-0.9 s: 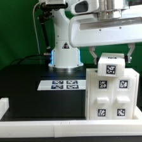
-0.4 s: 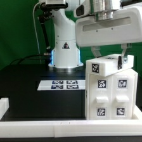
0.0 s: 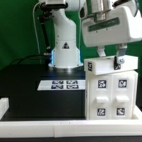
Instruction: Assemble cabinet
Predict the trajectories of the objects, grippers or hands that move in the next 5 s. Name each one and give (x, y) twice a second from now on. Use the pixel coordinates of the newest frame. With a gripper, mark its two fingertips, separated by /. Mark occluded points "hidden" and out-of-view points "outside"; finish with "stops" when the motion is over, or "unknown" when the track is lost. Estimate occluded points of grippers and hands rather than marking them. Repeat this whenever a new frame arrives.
gripper: (106, 63)/(119, 63) (111, 62)/(114, 64) (113, 61)/(110, 64) (116, 56)/(113, 58) (118, 53)/(116, 54) (112, 52)/(133, 50) (108, 53)/(137, 49) (101, 53)/(134, 48) (102, 56)/(131, 50) (102, 58)/(125, 52) (100, 63)/(122, 57)

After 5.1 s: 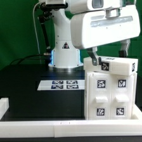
white cabinet top block: (110, 65) (112, 65) (111, 65) (109, 65) (108, 65) (109, 65) (110, 65) (109, 64) (107, 64) (106, 65) (106, 65)
white cabinet body with doors: (110, 95) (111, 95) (111, 95) (110, 95) (109, 95) (109, 95) (108, 95) (107, 94) (106, 94) (105, 94) (105, 94)
gripper: (100, 64)/(122, 58) (102, 64)/(118, 59) (100, 63)/(120, 59) (99, 63)/(121, 60) (100, 62)/(121, 61) (103, 62)/(120, 62) (107, 61)/(116, 62) (111, 60)/(110, 63) (112, 59)/(106, 63) (116, 59)/(108, 63) (118, 51)/(112, 53)

